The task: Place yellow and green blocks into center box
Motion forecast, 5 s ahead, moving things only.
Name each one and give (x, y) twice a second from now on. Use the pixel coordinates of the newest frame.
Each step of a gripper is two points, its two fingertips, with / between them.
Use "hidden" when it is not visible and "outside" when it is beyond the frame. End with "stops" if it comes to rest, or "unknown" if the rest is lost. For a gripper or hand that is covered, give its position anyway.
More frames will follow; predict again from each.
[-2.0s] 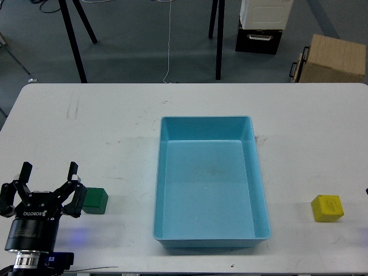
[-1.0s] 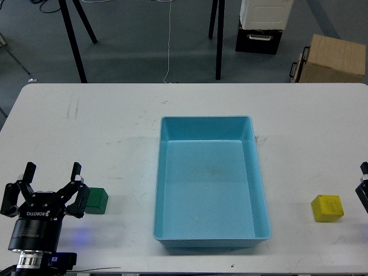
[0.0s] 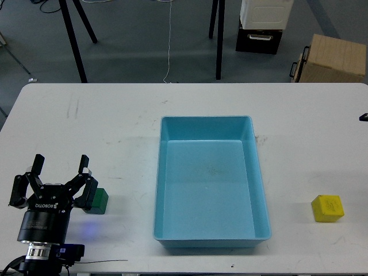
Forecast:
yellow block: (328, 208) (328, 208) (325, 209) (299, 164) (273, 118) (238, 94) (218, 155) (213, 181) (213, 186) stops
robot's left gripper: (46, 155)/(88, 157) (49, 155)/(90, 157) (50, 157)/(90, 158) (50, 158)/(91, 160) (51, 158)/(91, 160) (52, 159)/(92, 161) stops
robot's right gripper: (358, 120)/outside (327, 175)/(359, 189) (305, 199)/(336, 205) (314, 204)/(314, 204) (316, 138)/(317, 138) (240, 87)/(240, 87) (199, 161)/(200, 161) (207, 184)/(218, 178) (196, 188)/(224, 173) (191, 59)/(222, 76) outside

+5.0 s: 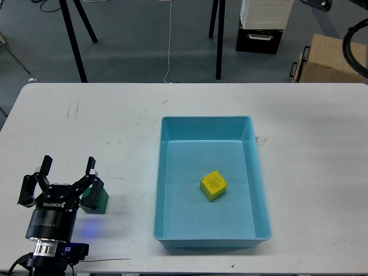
robot's left gripper: (54, 157)/(94, 159) (54, 156)/(95, 159) (54, 152)/(95, 156) (53, 152)/(94, 155) (16, 140)/(61, 138) outside outside outside/(86, 20) (177, 127)/(145, 128) (126, 166)/(95, 158) (112, 183)/(82, 177)
robot's right gripper: outside outside outside outside/(346, 162) outside/(339, 170) outside/(348, 166) outside/(345, 163) outside/(342, 160) outside/(343, 160) outside/(346, 158) outside/(346, 158)

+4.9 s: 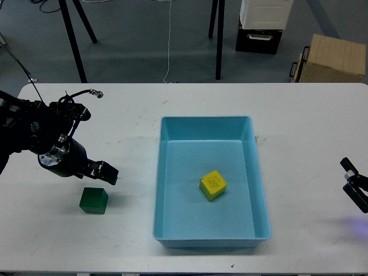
green block: (94, 201) (94, 201) (94, 201) (85, 198) (99, 171) (176, 131) (192, 136) (215, 164) (212, 174) (211, 176) (212, 178)
robot's left gripper: (113, 180)/(82, 174) (110, 193)/(80, 189) (105, 199)/(77, 194) (87, 201)/(87, 201) (100, 148)/(100, 148) (178, 128)/(178, 128) (187, 133)/(187, 133) (215, 167)/(215, 167) (213, 175)/(210, 173) (217, 180)/(201, 168) (222, 180)/(204, 167)
robot's right gripper: outside/(346, 158) outside/(346, 158) outside/(346, 159) outside/(347, 160) outside/(346, 160) outside/(349, 160) outside/(348, 162) outside/(348, 164) stops

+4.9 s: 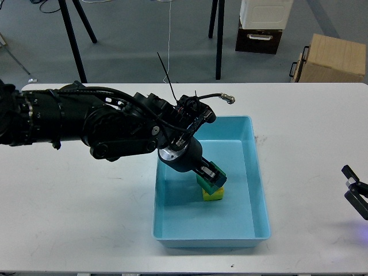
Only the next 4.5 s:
robot's left gripper: (221, 180)/(204, 167) (225, 164)/(205, 150) (299, 111)/(269, 105) outside outside outside outside outside/(27, 173) (2, 175)/(50, 176) unknown
robot's right gripper: outside/(347, 166) outside/(347, 166) outside/(346, 166) outside/(346, 161) outside/(346, 151) outside/(348, 150) outside/(345, 150) outside/(340, 163) outside/(338, 170) unknown

